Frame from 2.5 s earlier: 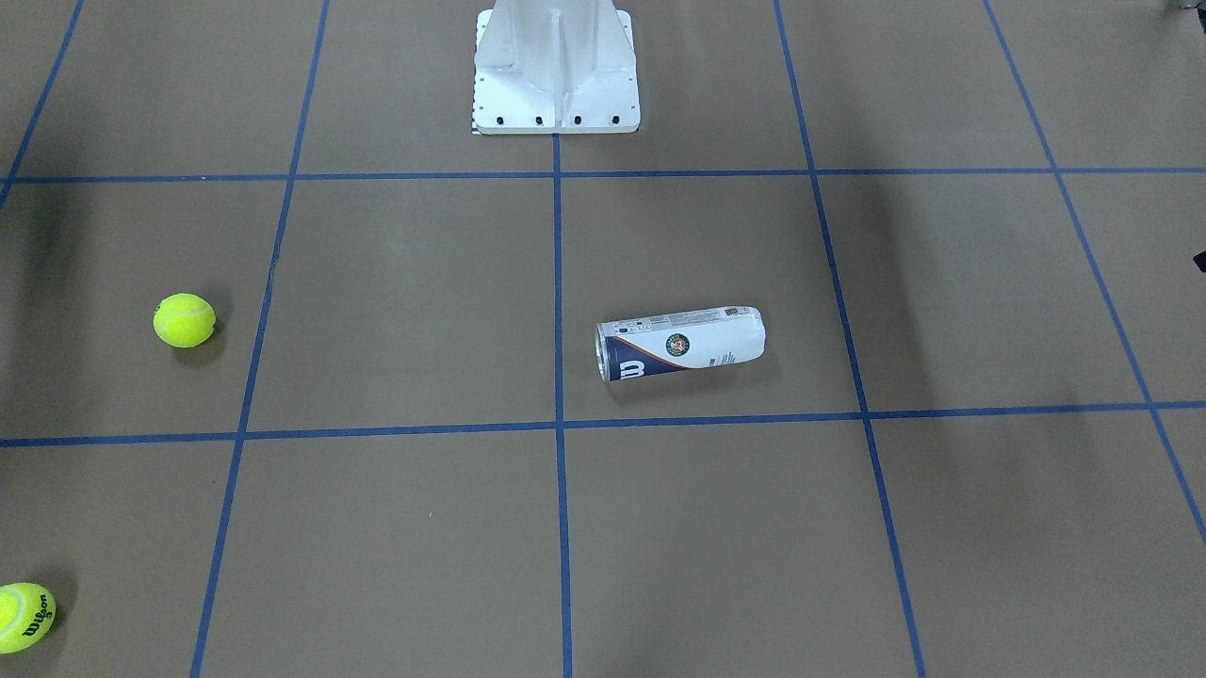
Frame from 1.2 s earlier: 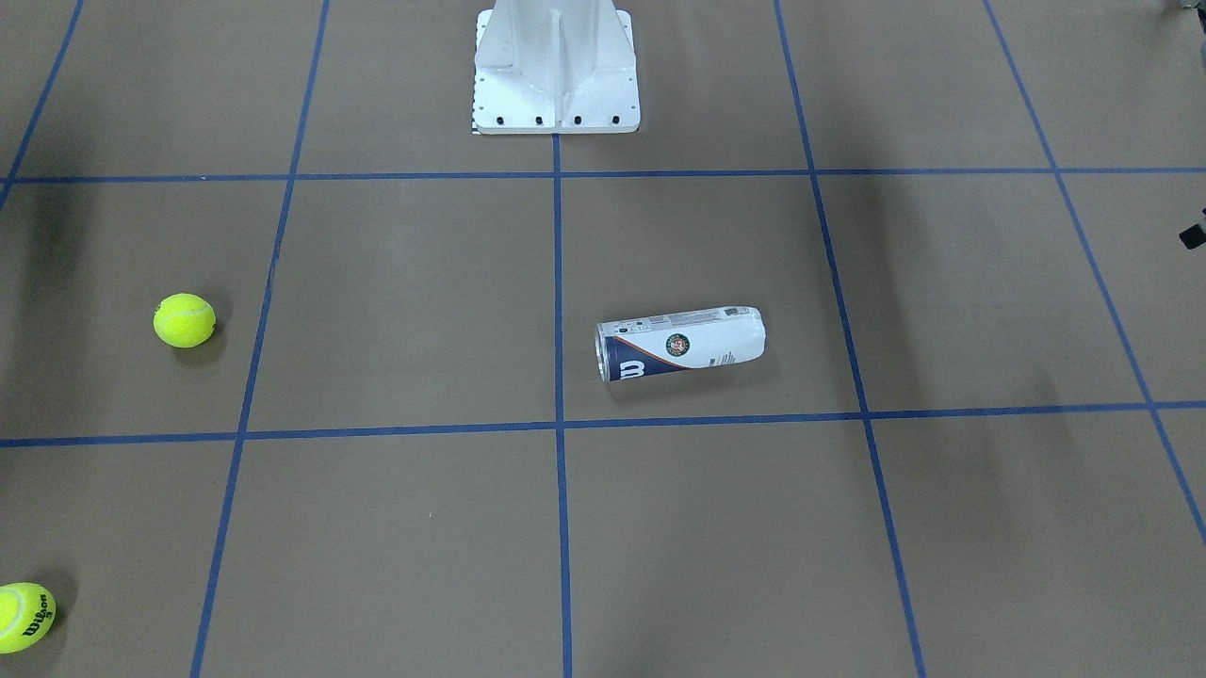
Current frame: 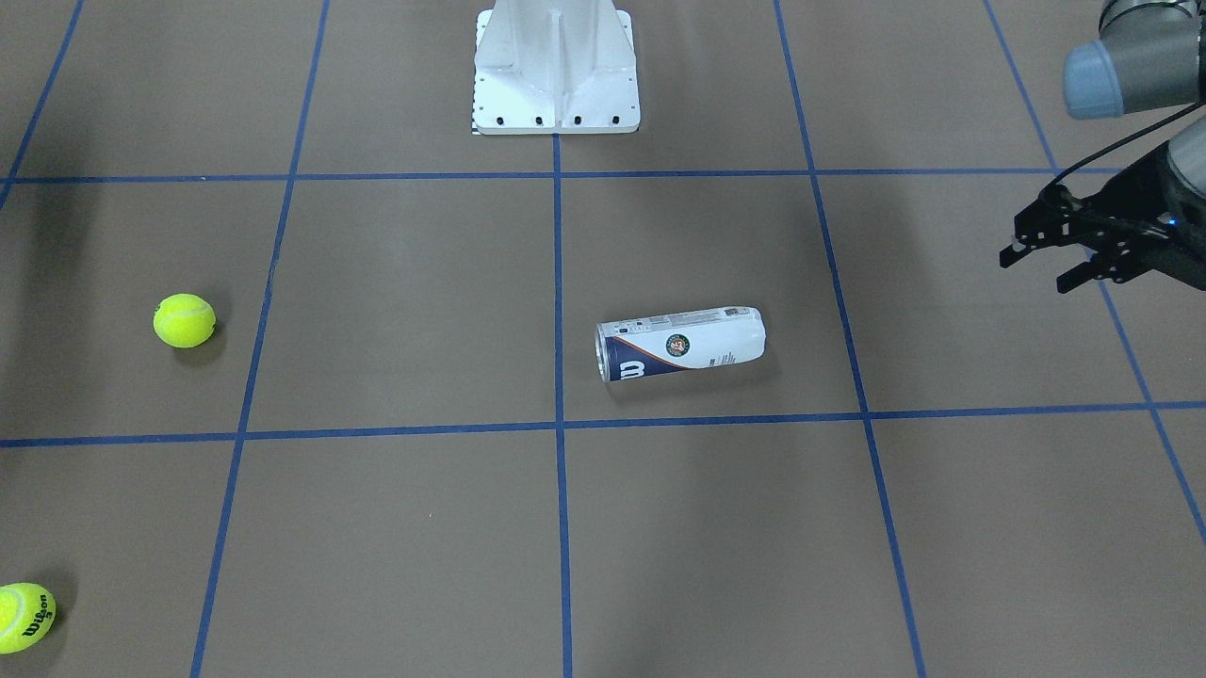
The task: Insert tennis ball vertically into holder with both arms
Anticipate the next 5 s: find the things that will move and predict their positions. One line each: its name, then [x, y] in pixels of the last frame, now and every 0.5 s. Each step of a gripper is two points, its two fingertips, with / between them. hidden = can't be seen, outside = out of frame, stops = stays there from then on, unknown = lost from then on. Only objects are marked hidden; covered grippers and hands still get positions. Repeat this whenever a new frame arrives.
robot's left gripper: [1054, 289]/[998, 263] [871, 311]/[824, 270] [749, 300]/[715, 260] [670, 311]/[624, 254] [645, 317]/[622, 258] [630, 332]/[619, 277] [617, 351]/[607, 296] [617, 360]/[606, 305] [613, 376]/[602, 321] [615, 382]/[604, 327] [612, 389]/[602, 335]

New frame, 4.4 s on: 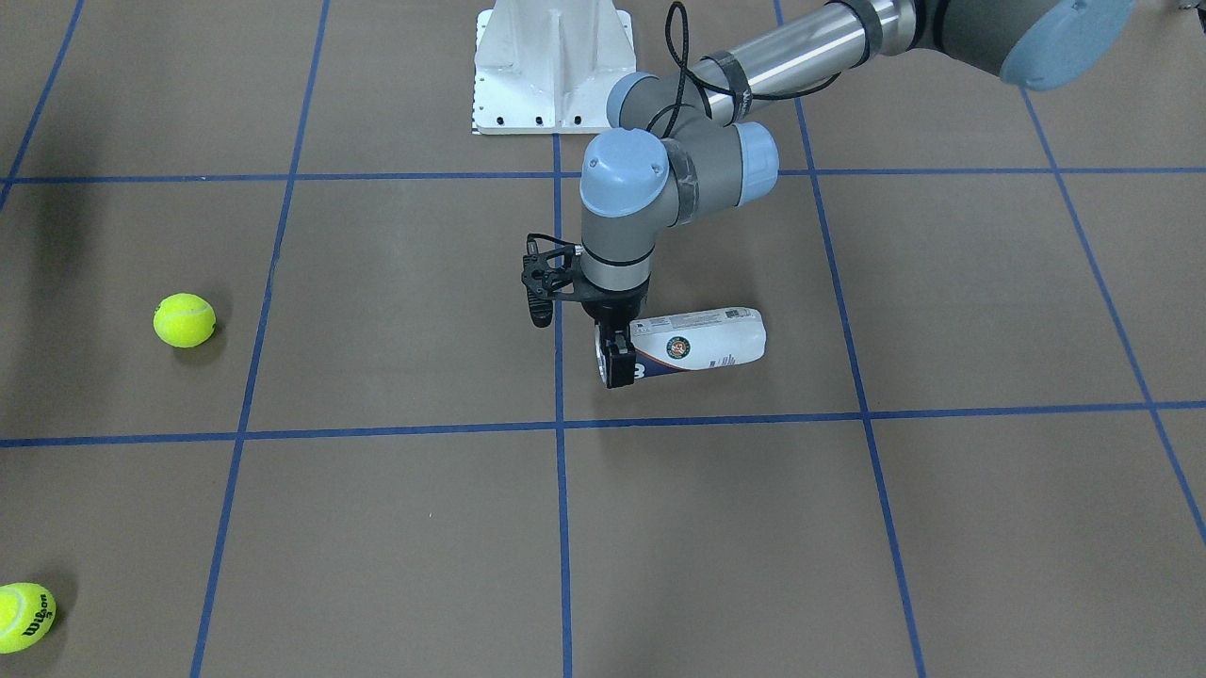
clear tennis ball can: [680, 345] [682, 348] [684, 351] [686, 358] [643, 337] [599, 316] [572, 302] [553, 287] [539, 276] stops
robot's left gripper: [615, 381]/[604, 327] [613, 388]/[603, 334] [612, 390]/[603, 341] [612, 393]/[602, 347] [586, 370]/[568, 321] [558, 342]/[518, 291] [568, 312]/[519, 263] [562, 288]/[513, 242] [559, 280]/[510, 233] stops
robot's right gripper: outside outside outside outside outside outside [44, 283]/outside [160, 269]/[89, 283] [214, 296]/[143, 303] [221, 315]/[150, 321] [216, 322]/[159, 325]

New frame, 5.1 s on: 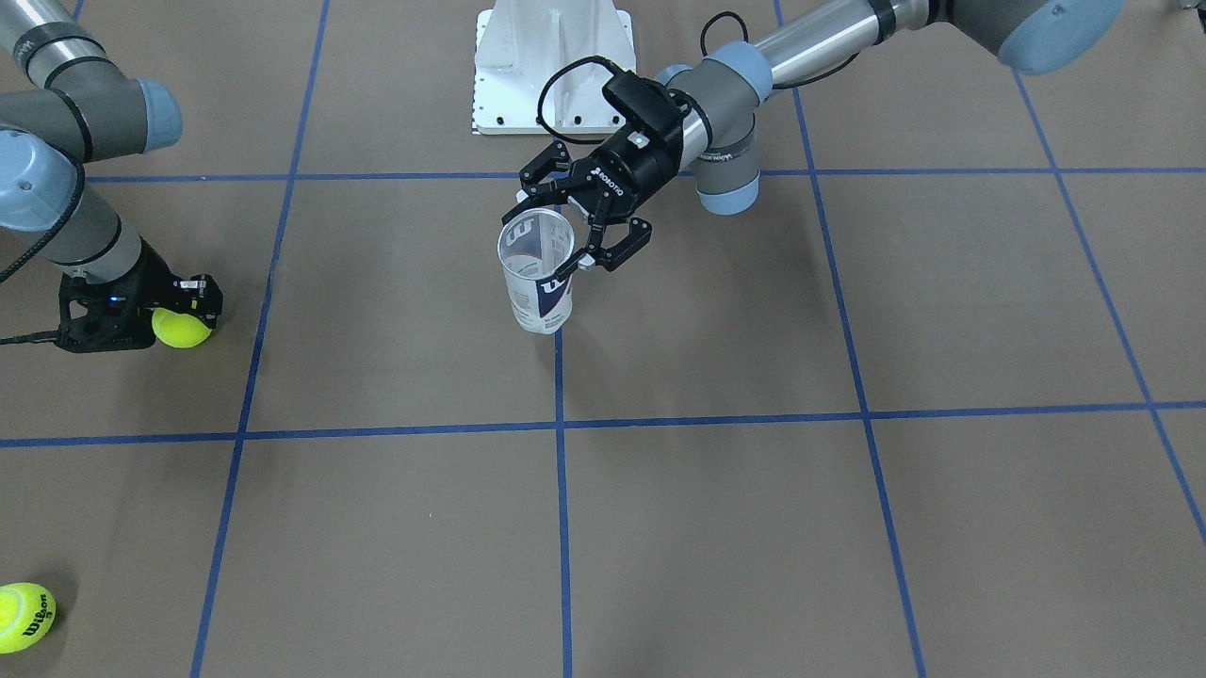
clear tennis ball can: [537, 271] [537, 264] [537, 259] [537, 256] [537, 253] [540, 252] stops
plain yellow tennis ball: [183, 322] [202, 320] [235, 315] [294, 306] [352, 297] [405, 270] [457, 241] [491, 223] [515, 210] [535, 200] [537, 203]
robot's left gripper: [555, 276]/[509, 229] [552, 266]/[509, 219] [556, 256]/[515, 211] [554, 252]/[514, 208] [551, 246]/[512, 202] [554, 246]/[516, 202] [555, 246]/[516, 202] stops
robot's right gripper: [214, 322]/[164, 326] [234, 317]/[183, 321] [266, 318]/[215, 322] [329, 312]/[275, 315] [396, 298]/[342, 299] [456, 270]/[401, 271] [496, 245]/[441, 246] [534, 222]/[480, 224] [561, 210]/[508, 210] [567, 201]/[516, 202] [566, 194]/[515, 195]

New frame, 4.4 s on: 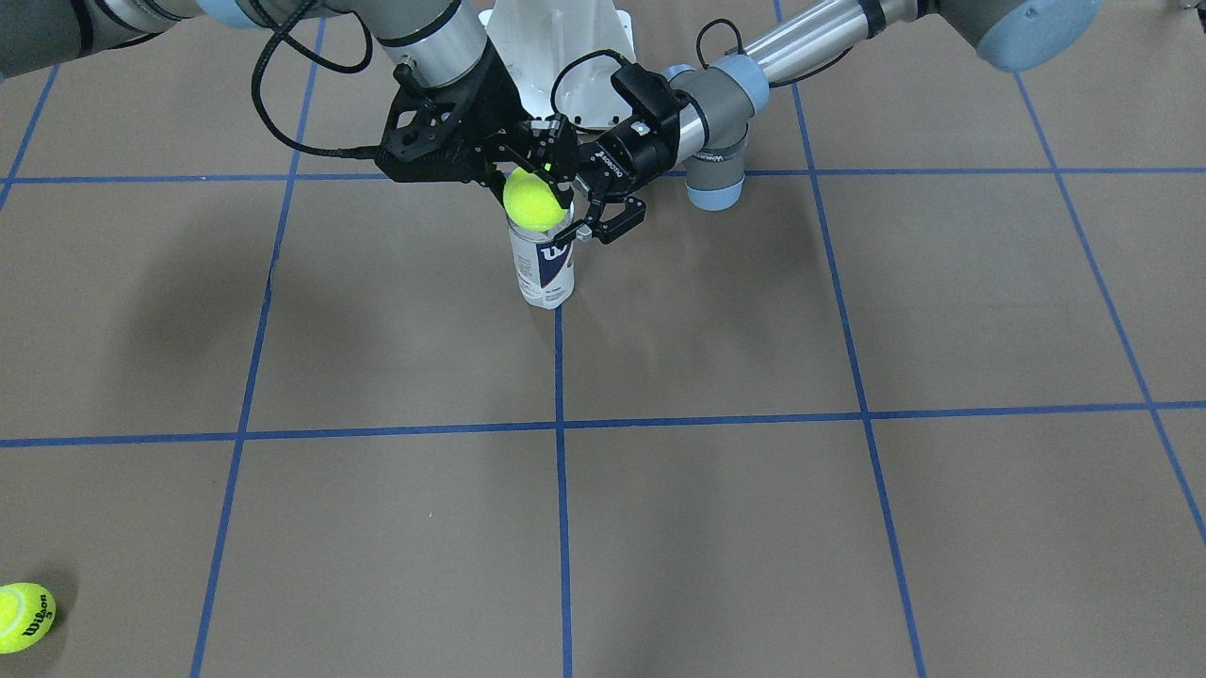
plain yellow tennis ball: [535, 200] [537, 203] [538, 206] [540, 232] [543, 273] stops
robot's right gripper: [567, 203]/[515, 203] [567, 195]/[516, 196] [566, 187]/[497, 189] [560, 183]/[490, 185] [530, 190]/[460, 191] [417, 247]/[346, 243] [222, 402]/[141, 391] [94, 556]/[11, 540] [66, 598]/outside [57, 615]/outside [65, 622]/outside

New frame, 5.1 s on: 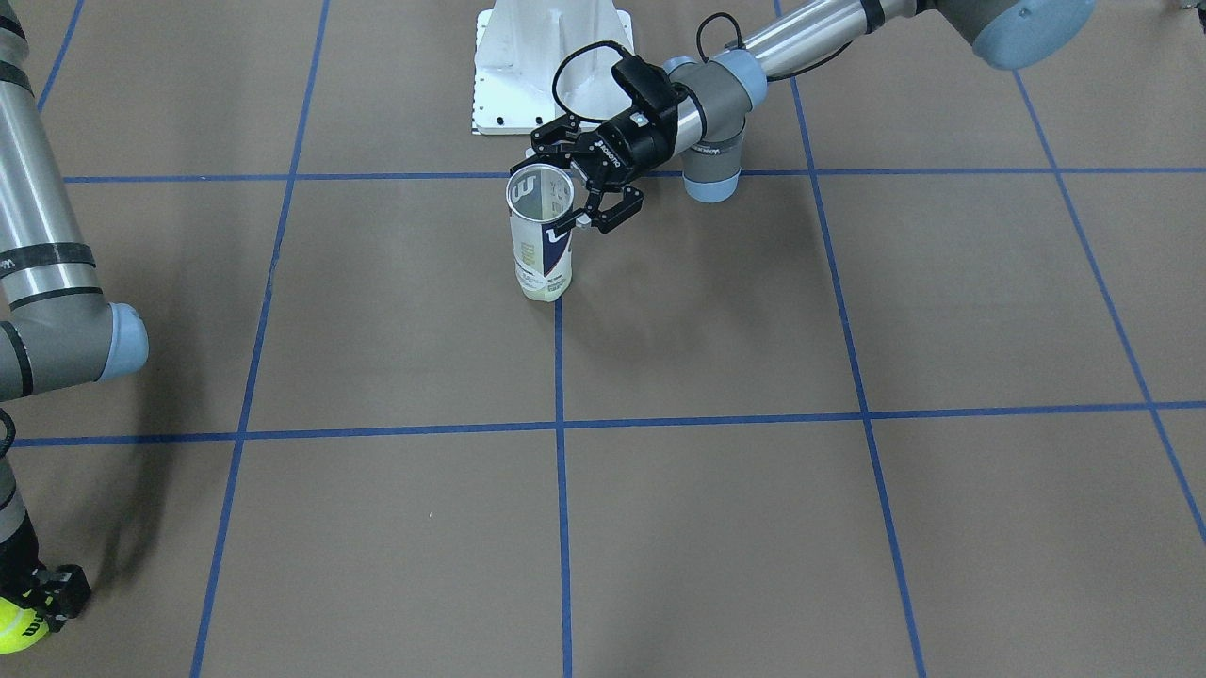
yellow tennis ball with logo: [17, 618] [26, 585] [34, 553] [211, 390] [411, 213] [490, 149] [502, 149] [513, 149] [524, 149] [528, 157] [532, 167]
robot's right gripper: [65, 621]/outside [61, 620]/outside [54, 597]/outside [330, 330]/[276, 316] [483, 184]/[434, 177] [527, 153]/[477, 150] [547, 149]/[498, 147] [553, 154]/[503, 151] [555, 155]/[505, 152] stops

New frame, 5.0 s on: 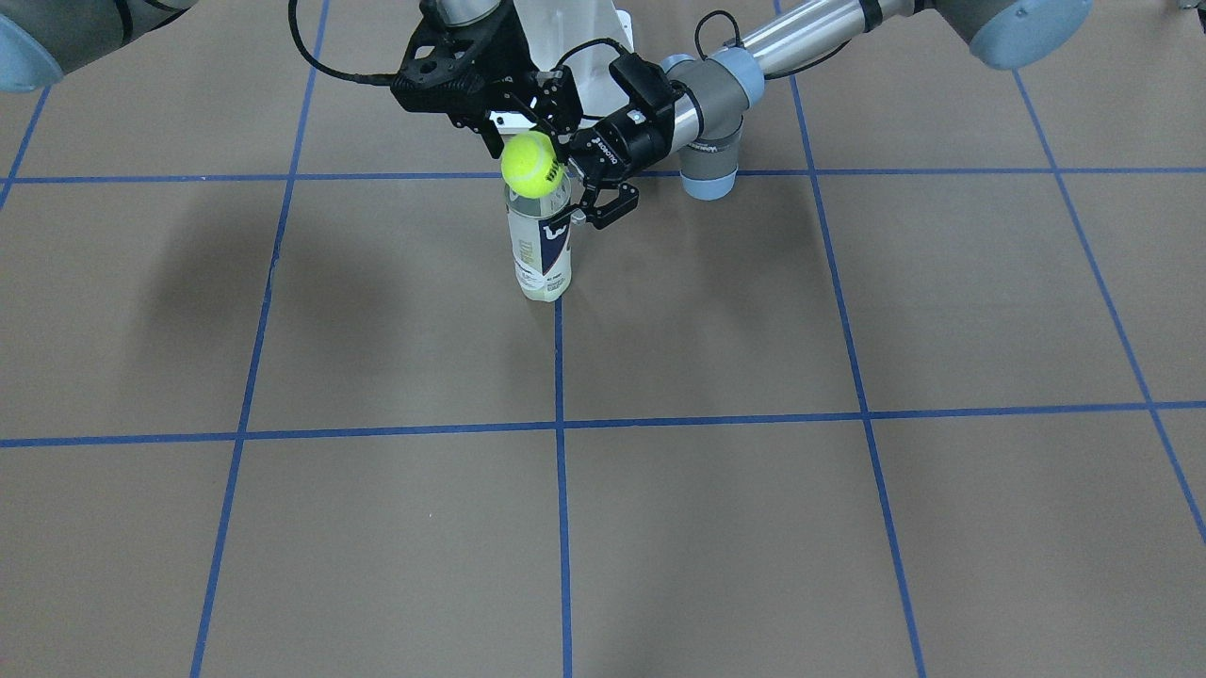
yellow tennis ball with logo: [531, 164] [534, 196] [537, 228] [539, 243] stops
robot's left gripper: [549, 224]/[512, 176] [549, 224]/[512, 176] [550, 220]/[510, 168] [563, 203]/[520, 147] [677, 185]/[626, 128] [850, 281]/[778, 239] [942, 375]/[867, 351] [1064, 429]/[985, 412] [1146, 399]/[1066, 388] outside/[1136, 326] outside/[1170, 290]
robot's right gripper: [560, 160]/[507, 157] [566, 159]/[496, 156] [524, 173]/[453, 168] [444, 206]/[371, 197] [359, 251]/[282, 242] [251, 310]/[164, 303] [142, 348]/[48, 343] [68, 369]/outside outside outside outside

